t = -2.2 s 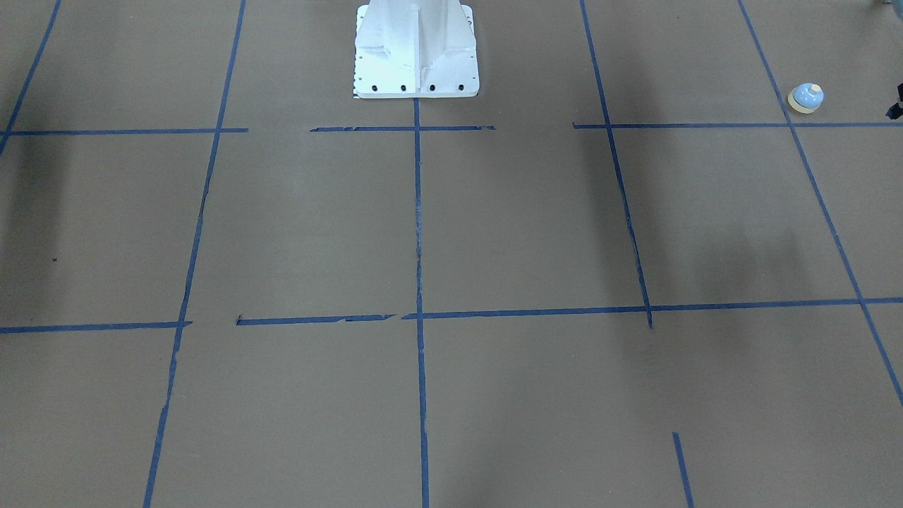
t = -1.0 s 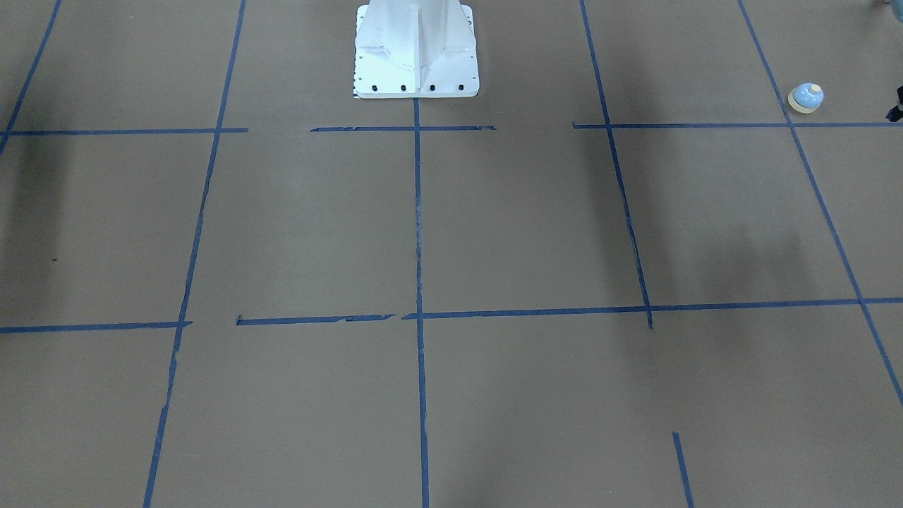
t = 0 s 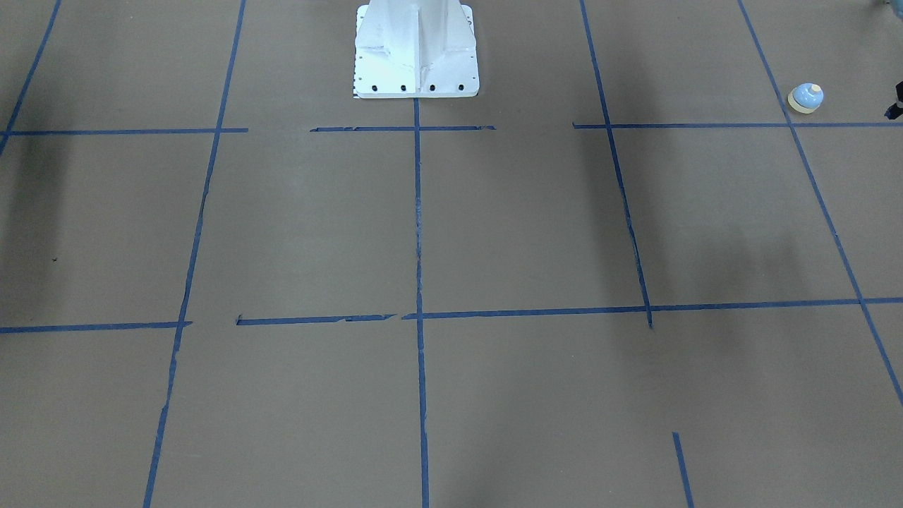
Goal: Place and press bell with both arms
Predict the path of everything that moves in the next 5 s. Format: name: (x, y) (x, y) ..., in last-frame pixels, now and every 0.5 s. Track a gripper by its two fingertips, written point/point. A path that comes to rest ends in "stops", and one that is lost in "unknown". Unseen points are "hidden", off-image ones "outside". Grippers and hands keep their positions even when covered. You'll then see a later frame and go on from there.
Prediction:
small blue bell: (806, 97) (806, 97) (806, 97) (806, 97) (806, 97) (806, 97) (806, 97) (806, 97) (806, 97) (803, 98) (779, 106)
robot's left gripper: outside/(893, 119) outside/(884, 125) (899, 132)/(852, 127) (873, 119)/(829, 115) (855, 108)/(814, 100) (838, 107)/(799, 96) (832, 106)/(794, 93) (829, 105)/(792, 92) (827, 105)/(791, 92) (821, 104)/(793, 95) (797, 113)/(772, 102)

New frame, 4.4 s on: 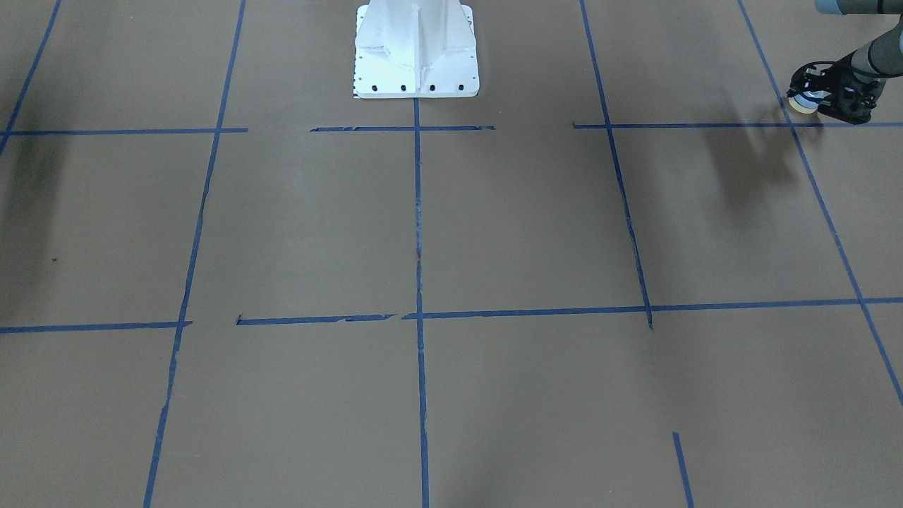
small blue bell: (806, 97) (782, 105) (736, 121) (647, 152) (558, 183) (446, 237) (416, 253) stops
robot's left gripper: (822, 105)/(793, 94) (803, 111)/(778, 101) (735, 135)/(710, 124) (618, 172)/(593, 163) (535, 200)/(503, 195) (453, 245)/(418, 243) (435, 254)/(400, 255) (435, 244)/(402, 246) (434, 246)/(401, 247) (440, 253)/(394, 253) (443, 260)/(390, 259)

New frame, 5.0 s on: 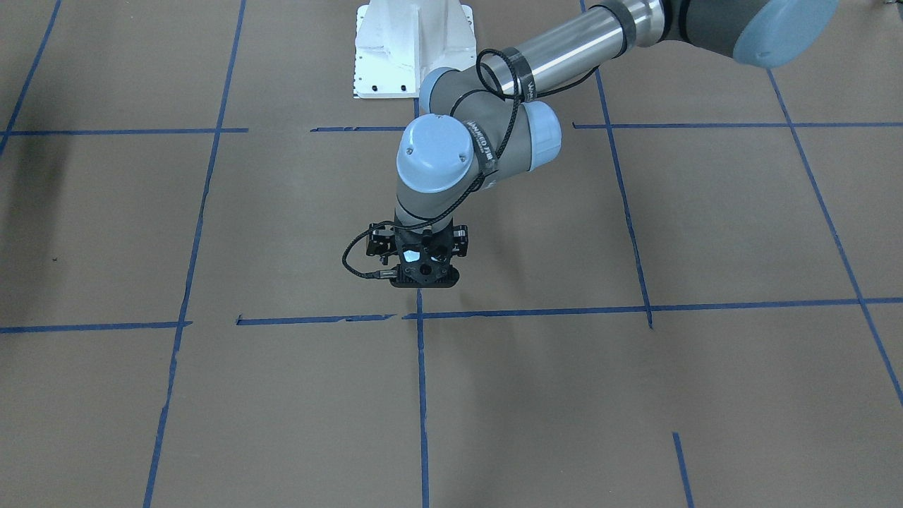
robot's left gripper: (442, 260)/(390, 259) (527, 250)/(475, 247) (631, 230)/(579, 224) (660, 226)/(609, 220) (665, 224)/(614, 217) (664, 223)/(614, 216) (664, 222)/(613, 215) (663, 219)/(612, 212) (674, 213)/(624, 207) (712, 208)/(660, 198) (837, 197)/(784, 180)
robot's right gripper: outside (26, 225)/outside (234, 255)/(198, 264) (363, 240)/(363, 240) (407, 246)/(407, 246) (420, 249)/(420, 249) (426, 251)/(426, 251) (407, 243)/(407, 243) (258, 257)/(258, 257) (62, 269)/(26, 276) outside

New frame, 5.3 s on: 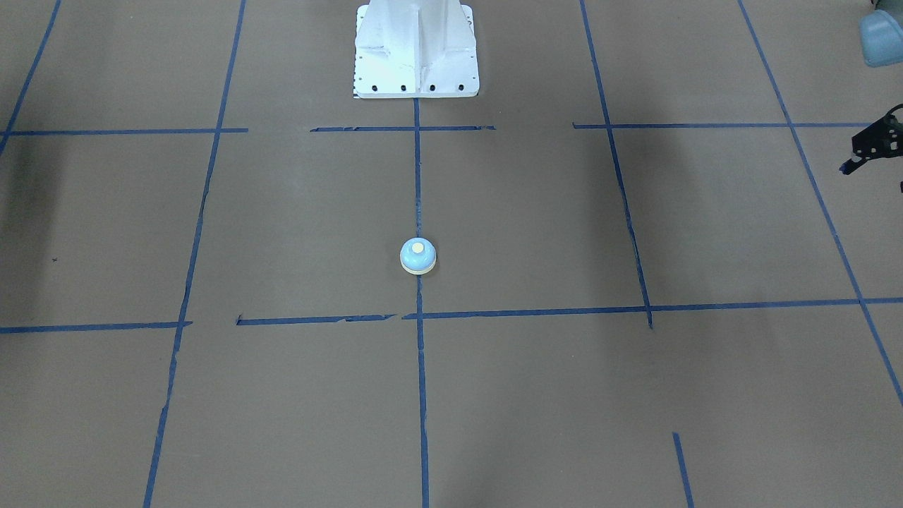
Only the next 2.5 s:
robot's left gripper: (897, 191)/(845, 173) outside/(885, 173) outside/(887, 172) outside/(888, 172) outside outside

